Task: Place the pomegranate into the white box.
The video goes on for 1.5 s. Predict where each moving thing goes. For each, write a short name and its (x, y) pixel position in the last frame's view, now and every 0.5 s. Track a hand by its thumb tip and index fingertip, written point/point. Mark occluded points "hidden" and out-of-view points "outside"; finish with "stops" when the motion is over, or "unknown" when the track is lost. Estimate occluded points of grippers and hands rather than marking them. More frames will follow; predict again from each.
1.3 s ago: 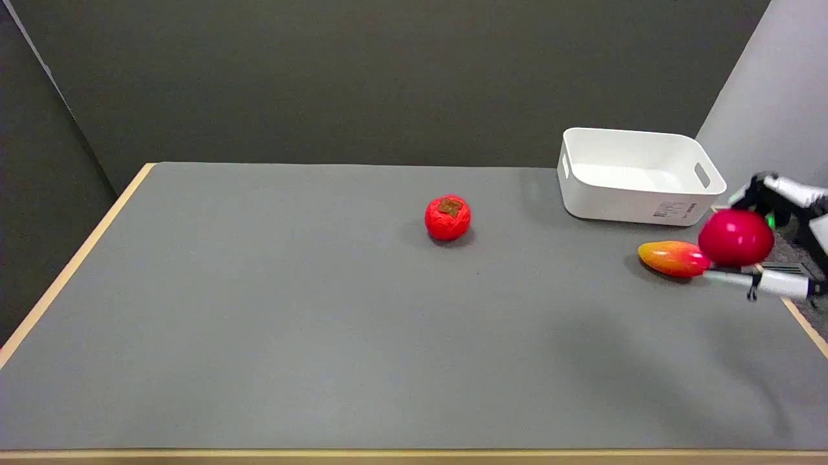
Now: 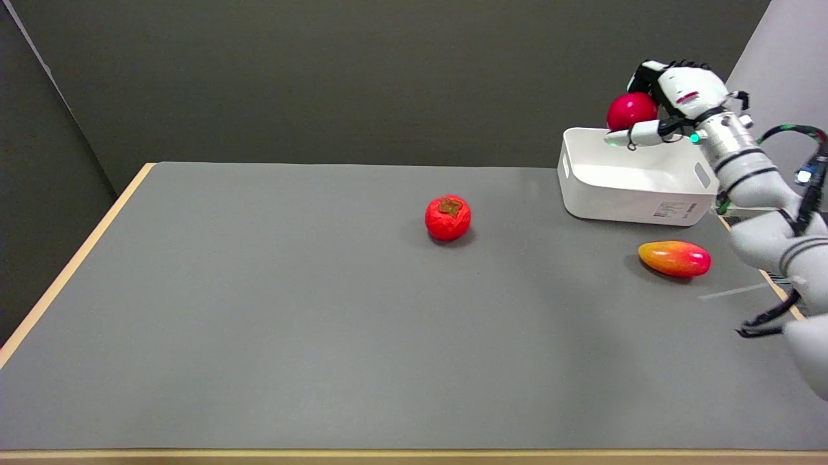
smooth crimson pomegranate: (633, 115) (638, 128) (648, 137) (618, 163)
white five-fingered robot hand: (607, 138)/(630, 89) (613, 149)/(638, 105) (633, 156)/(639, 114) (635, 123)/(661, 89)

